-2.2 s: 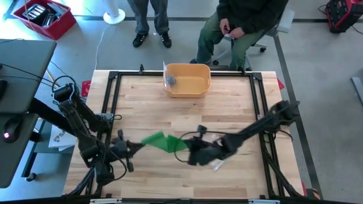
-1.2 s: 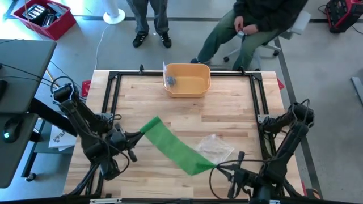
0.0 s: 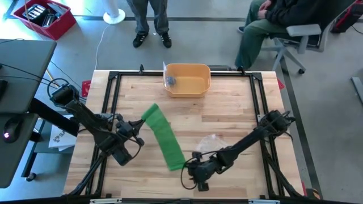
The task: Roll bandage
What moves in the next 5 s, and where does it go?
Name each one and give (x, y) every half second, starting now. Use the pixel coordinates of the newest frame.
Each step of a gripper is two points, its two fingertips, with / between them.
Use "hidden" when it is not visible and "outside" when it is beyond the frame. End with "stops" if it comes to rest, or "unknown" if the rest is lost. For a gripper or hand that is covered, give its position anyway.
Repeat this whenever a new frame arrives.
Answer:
green bandage: (165, 137) (169, 147) (169, 151) (169, 155) stops
robot's left gripper: (145, 119)/(145, 119) (150, 135)/(150, 135) (151, 156)/(151, 156) (152, 155)/(152, 155) (152, 156)/(152, 156) (152, 155)/(152, 155) (153, 154)/(153, 154) (153, 154)/(153, 154) (153, 154)/(153, 154) (154, 152)/(154, 154) (150, 147)/(149, 155)
robot's right gripper: (189, 178)/(188, 172) (190, 172)/(189, 163) (176, 157)/(175, 149) (175, 157)/(174, 148) (172, 158)/(171, 150) (172, 158)/(171, 153) (174, 160)/(174, 154) (173, 156)/(174, 149) (171, 158)/(171, 151) (170, 153)/(170, 152) (176, 153)/(176, 153)

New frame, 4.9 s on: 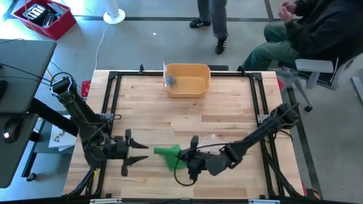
robot's left gripper: (149, 148)/(148, 157) (153, 148)/(152, 155) (160, 145)/(159, 151) (162, 150)/(162, 151) (159, 155)/(158, 156) (154, 157)/(154, 158) (153, 156)/(153, 157) (153, 156)/(153, 158) (154, 151)/(154, 159) (147, 149)/(146, 159) (154, 149)/(153, 156)
robot's right gripper: (174, 155)/(174, 154) (176, 154)/(176, 153) (176, 152)/(176, 152) (176, 153)/(176, 152) (182, 158)/(182, 149) (181, 169)/(181, 159) (172, 168)/(172, 158) (168, 159)/(168, 152) (168, 152)/(168, 152) (174, 160)/(174, 160) (175, 157)/(175, 157)

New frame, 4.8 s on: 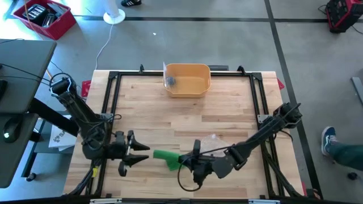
green bandage: (171, 159) (171, 157) (170, 156) (170, 154) (172, 157) (177, 161) (180, 162) (180, 160) stops
robot's left gripper: (150, 149)/(148, 157) (156, 149)/(155, 156) (163, 150)/(161, 156) (160, 156)/(159, 159) (152, 157)/(149, 166) (147, 169)/(145, 177) (161, 160)/(158, 171) (173, 149)/(173, 164) (178, 149)/(179, 164) (179, 151)/(179, 162) (179, 154)/(179, 161)
robot's right gripper: (176, 159)/(176, 159) (175, 157)/(175, 156) (175, 155)/(175, 155) (176, 153)/(176, 153) (181, 156)/(181, 156) (188, 160)/(188, 160) (195, 163)/(195, 163) (194, 159)/(194, 159) stops

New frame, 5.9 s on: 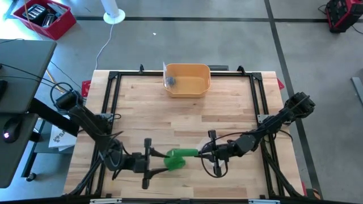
robot's left gripper: (170, 158)/(169, 169) (173, 153)/(173, 164) (178, 147)/(178, 157) (181, 153)/(180, 162) (179, 161)/(179, 163) (175, 161)/(175, 161) (169, 157)/(169, 157) (169, 157)/(169, 161) (170, 159)/(169, 166) (174, 161)/(173, 164) (169, 169)/(169, 169)
robot's right gripper: (194, 155)/(194, 155) (194, 155)/(194, 155) (193, 153)/(193, 153) (192, 161)/(192, 161) (192, 162)/(192, 162) (191, 160)/(191, 155) (186, 153)/(185, 149) (184, 154)/(184, 153) (189, 165)/(189, 165) (190, 167)/(190, 167) (189, 167)/(189, 163)

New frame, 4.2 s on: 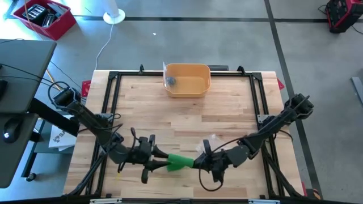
green bandage: (180, 162) (179, 165) (177, 163) (176, 162) (178, 163) (181, 164) (180, 164) (177, 160) (175, 158) (176, 156) (177, 159)
robot's left gripper: (172, 158)/(171, 163) (172, 166)/(171, 166) (168, 167)/(168, 167) (169, 163)/(168, 164) (170, 159)/(169, 162) (174, 158)/(174, 164) (173, 162)/(173, 163) (169, 160)/(169, 160) (168, 159)/(168, 159) (167, 153)/(168, 159) (172, 158)/(172, 161)
robot's right gripper: (190, 166)/(189, 166) (189, 165)/(189, 165) (188, 165)/(187, 159) (185, 162)/(184, 156) (185, 160)/(185, 160) (190, 167)/(190, 167) (190, 168)/(190, 168) (185, 159)/(184, 154) (182, 152)/(182, 151) (183, 152)/(183, 152) (187, 158)/(187, 158)

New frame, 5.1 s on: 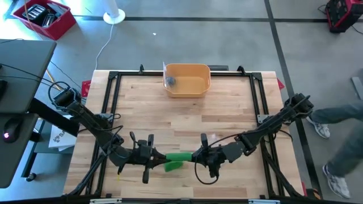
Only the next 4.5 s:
robot's left gripper: (172, 158)/(172, 159) (171, 163)/(171, 163) (170, 162)/(170, 162) (172, 157)/(172, 162) (176, 158)/(175, 162) (173, 162)/(173, 163) (169, 164)/(169, 165) (168, 163)/(168, 167) (172, 162)/(171, 167) (177, 158)/(176, 163)
robot's right gripper: (187, 159)/(187, 159) (188, 166)/(186, 159) (183, 157)/(183, 154) (188, 162)/(188, 162) (190, 162)/(190, 162) (189, 162)/(188, 157) (183, 155)/(183, 151) (186, 159)/(186, 159) (191, 167)/(191, 166) (190, 164)/(190, 164)

